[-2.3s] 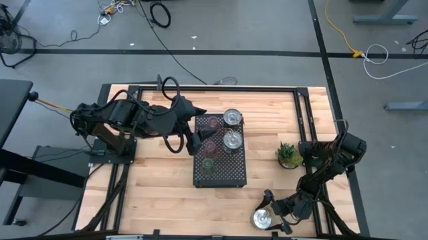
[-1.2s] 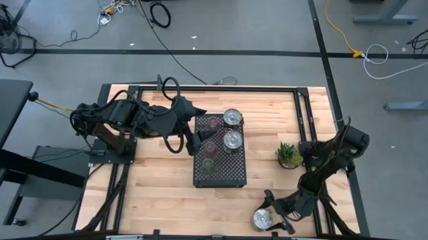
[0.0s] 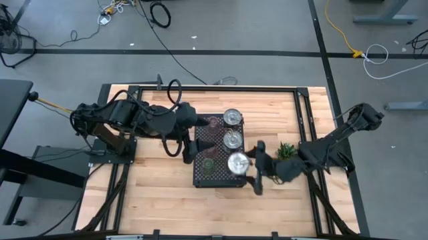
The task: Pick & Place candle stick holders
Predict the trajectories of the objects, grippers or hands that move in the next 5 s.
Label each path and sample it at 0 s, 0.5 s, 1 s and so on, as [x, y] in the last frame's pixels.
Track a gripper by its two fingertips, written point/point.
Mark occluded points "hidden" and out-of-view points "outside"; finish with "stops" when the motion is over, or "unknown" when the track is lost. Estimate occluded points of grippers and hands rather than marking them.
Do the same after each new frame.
robot's right gripper: [236, 178]/[237, 159] [227, 169]/[233, 154] [225, 167]/[232, 152] [226, 167]/[233, 153] [224, 172]/[231, 157] [225, 174]/[232, 157] [226, 175]/[233, 158] [227, 175]/[234, 157] [228, 178]/[234, 160] [230, 178]/[237, 160] [238, 173]/[244, 155]

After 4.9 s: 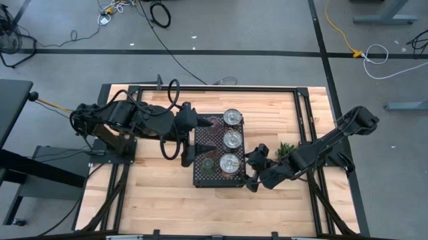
robot's left gripper: [213, 125]/[216, 147] [213, 124]/[216, 146] [208, 121]/[207, 146] [204, 120]/[204, 140] [183, 125]/[179, 143] [169, 137]/[160, 153] [174, 132]/[171, 147] [174, 134]/[172, 148] [174, 134]/[172, 149] [172, 132]/[169, 147] [165, 128]/[160, 144]
robot's right gripper: [235, 174]/[242, 156] [252, 177]/[255, 158] [283, 154]/[280, 133] [307, 139]/[299, 120] [298, 129]/[296, 111] [288, 125]/[291, 111] [279, 125]/[288, 113] [276, 129]/[285, 116] [278, 127]/[286, 115] [278, 127]/[286, 115] [274, 126]/[287, 113]

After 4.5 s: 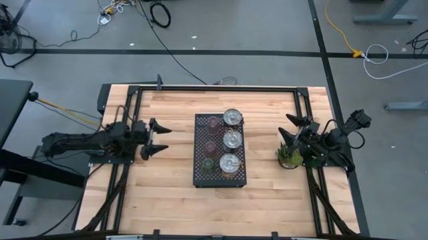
robot's left gripper: [172, 132]/[169, 147] [165, 128]/[160, 144] [165, 130]/[160, 146] [165, 130]/[160, 146] [165, 130]/[160, 146] [165, 130]/[160, 146] [165, 132]/[159, 148] [165, 132]/[159, 148] [156, 126]/[148, 143] stops
robot's right gripper: [278, 127]/[286, 115] [274, 126]/[287, 113] [278, 117]/[294, 107] [279, 115]/[295, 106] [273, 148]/[267, 139] [274, 161]/[267, 149] [271, 148]/[268, 135] stops

